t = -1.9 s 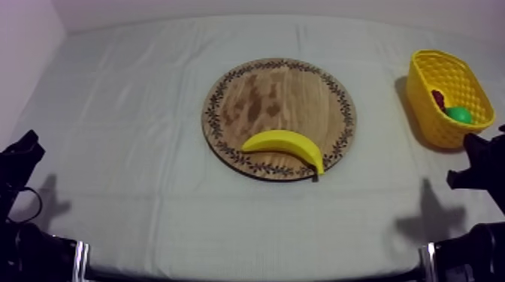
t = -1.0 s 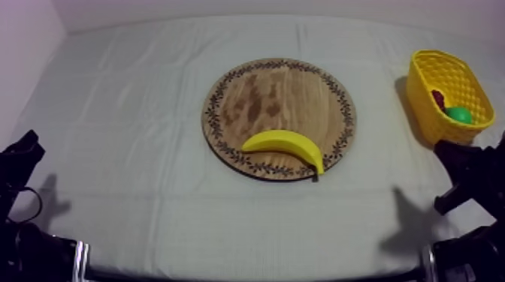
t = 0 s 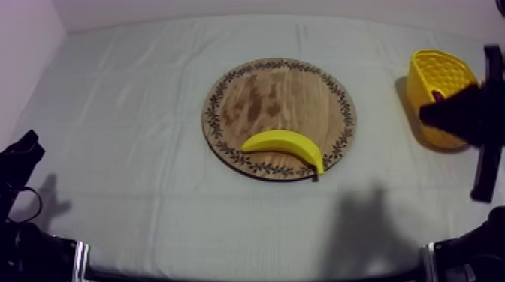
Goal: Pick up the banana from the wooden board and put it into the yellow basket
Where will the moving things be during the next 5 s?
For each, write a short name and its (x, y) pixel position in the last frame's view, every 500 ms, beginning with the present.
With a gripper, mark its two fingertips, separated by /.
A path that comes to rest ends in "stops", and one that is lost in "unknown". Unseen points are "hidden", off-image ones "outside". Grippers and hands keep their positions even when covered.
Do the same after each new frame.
yellow banana: (286, 145) (286, 145) (286, 145) (286, 145) (286, 145) (286, 145) (286, 145) (286, 145) (286, 143) (287, 141) (289, 133)
robot's right gripper: (423, 110)/(423, 110) (369, 16)/(369, 16) (295, 49)/(295, 48) (287, 78)/(297, 29) (288, 101)/(303, 37) (295, 152)/(305, 96) (287, 164)/(297, 113) (277, 161)/(287, 114) (277, 151)/(285, 118) (281, 149)/(285, 129) (281, 133)/(285, 114)

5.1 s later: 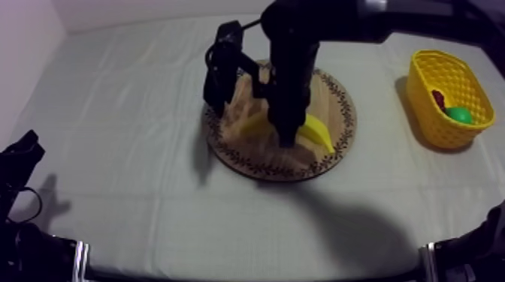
yellow banana: (290, 126) (304, 65) (336, 43) (413, 27) (472, 34) (482, 47) (469, 85) (459, 92) (449, 99) stops
robot's right gripper: (281, 126)/(286, 106) (293, 66)/(299, 43) (324, 43)/(332, 21) (408, 24)/(421, 12) (465, 28)/(479, 22) (475, 41)/(489, 36) (461, 79)/(475, 76) (443, 81)/(476, 75) (455, 57)/(490, 52) (481, 53)/(501, 51) (490, 92)/(491, 91)

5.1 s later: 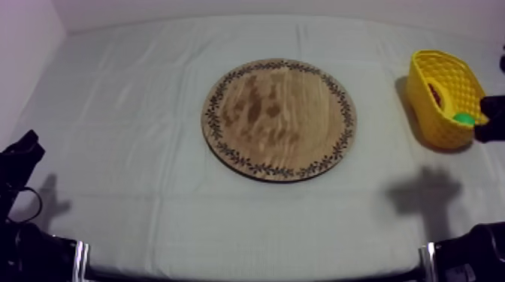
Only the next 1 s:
robot's right gripper: (488, 102)/(488, 102) (458, 137)/(458, 137) (449, 141)/(449, 141)

